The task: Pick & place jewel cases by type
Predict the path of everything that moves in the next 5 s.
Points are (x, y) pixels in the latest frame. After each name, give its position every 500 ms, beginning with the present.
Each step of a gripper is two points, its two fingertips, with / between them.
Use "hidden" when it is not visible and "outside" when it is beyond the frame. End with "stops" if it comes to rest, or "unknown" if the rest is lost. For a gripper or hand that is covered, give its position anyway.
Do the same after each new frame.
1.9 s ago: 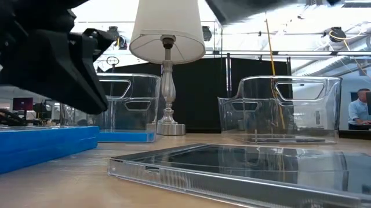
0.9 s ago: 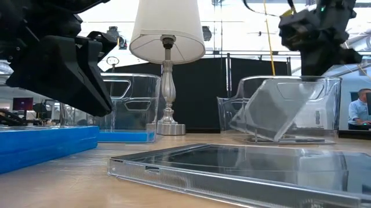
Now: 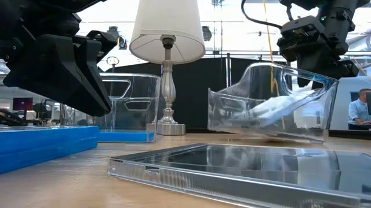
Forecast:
clear jewel case: (278, 109) (274, 135) stops
blue disc case: (32, 135) (32, 135) (32, 135) (32, 135) (32, 135) (32, 135) (32, 135) (33, 135) (42, 138) (46, 139) (47, 140)
left gripper: (102, 115)/(110, 110) (116, 114)/(123, 110) (117, 113)/(123, 109) (136, 77)/(145, 74) outside outside outside outside outside outside outside
right gripper: (301, 86)/(315, 88) (305, 92)/(310, 91) (273, 53)/(277, 53) outside outside outside outside (86, 65)/(89, 70) (97, 85)/(99, 91) stops

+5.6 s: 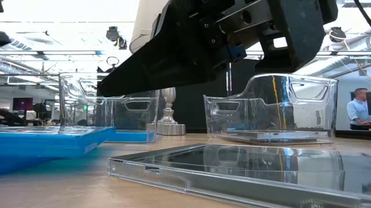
clear jewel case with black tray: (255, 170) (255, 170) (255, 170) (255, 170) (255, 170) (255, 170) (242, 176) (232, 181) (232, 181) (223, 186) (223, 186)
left gripper: outside outside (2, 125)/(9, 122) (11, 126)/(18, 124) (19, 128)/(26, 126) (19, 128)/(26, 126) (18, 127)/(25, 125) (17, 128)/(25, 126) (20, 128)/(27, 126) (24, 128)/(31, 126) outside
right gripper: (99, 87)/(101, 93) (87, 63)/(90, 72) (78, 45)/(84, 60) (81, 46)/(97, 86) (84, 52)/(109, 110) (89, 83)/(117, 127) (58, 87)/(95, 142) (38, 94)/(82, 155) (35, 96)/(81, 157) (22, 92)/(75, 158) (20, 96)/(74, 159)

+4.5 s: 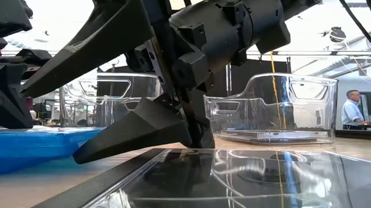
blue disc case: (42, 141) (42, 141) (43, 138) (48, 121) (46, 101) (38, 98) (35, 72) hidden (128, 38) (123, 56) (118, 74)
right gripper: (22, 92)/(75, 158) (20, 96)/(74, 159) (19, 97)/(74, 159) (22, 91)/(75, 155) (5, 76)/(44, 133) (26, 110)/(38, 131) (21, 99)/(35, 120) outside (139, 35)/(142, 43) (134, 50)/(137, 56) (129, 64)/(133, 70)

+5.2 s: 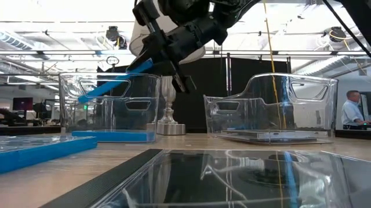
blue disc case: (116, 81) (120, 98) (119, 105) (117, 110) (119, 112) (126, 115) (132, 128) stops
clear plastic bin: (110, 107) (110, 107) (114, 107) (118, 106) (121, 106) (131, 106) stops
right gripper: (128, 70)/(131, 76) (133, 75)/(138, 84) (137, 81)/(144, 92) (142, 87)/(150, 98) (145, 88)/(152, 99) (153, 86)/(163, 98) (163, 68)/(181, 74) (158, 21)/(177, 32) outside outside outside

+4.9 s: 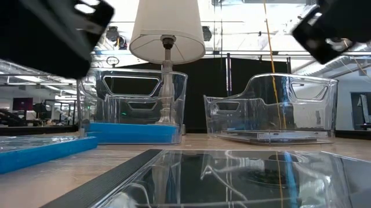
clear jewel case with black tray: (223, 186) (223, 186) (222, 185) (213, 181) (204, 179) (204, 179) (204, 179) (208, 178) (220, 176) (215, 172) (214, 151)
left gripper: (77, 77)/(87, 72) (163, 124)/(174, 116) (172, 133)/(180, 129) (168, 148)/(176, 143) (153, 127)/(164, 122) (89, 97)/(104, 91) (58, 126)/(87, 113) (14, 207)/(106, 157) (71, 207)/(132, 153) (73, 203)/(133, 146) (117, 179)/(152, 130)
right gripper: outside outside outside (370, 188)/(370, 176) outside outside (266, 102)/(261, 97) (266, 128)/(259, 124) (279, 148)/(269, 144) (280, 149)/(270, 145) (302, 153)/(290, 148)

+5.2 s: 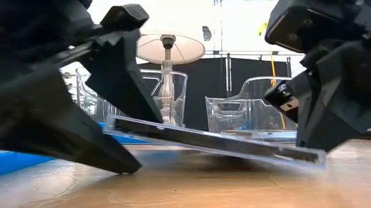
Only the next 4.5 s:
clear jewel case with black tray: (213, 143) (205, 132) (194, 98) (189, 57) (192, 26) (194, 1) (197, 3) (200, 4) stops
left gripper: (135, 169)/(160, 124) (137, 152)/(154, 112) (135, 93)/(139, 68) (125, 42)/(130, 26) outside outside outside (183, 6)/(183, 0) (183, 8)/(183, 0) (184, 10)/(184, 0)
right gripper: (310, 155)/(298, 149) (300, 152)/(288, 145) (288, 146)/(279, 139) (269, 116)/(263, 113) (245, 52)/(241, 53) (232, 0)/(222, 48) (254, 0)/(253, 21) (265, 0)/(269, 0) (232, 0)/(228, 3) (220, 0)/(216, 7)

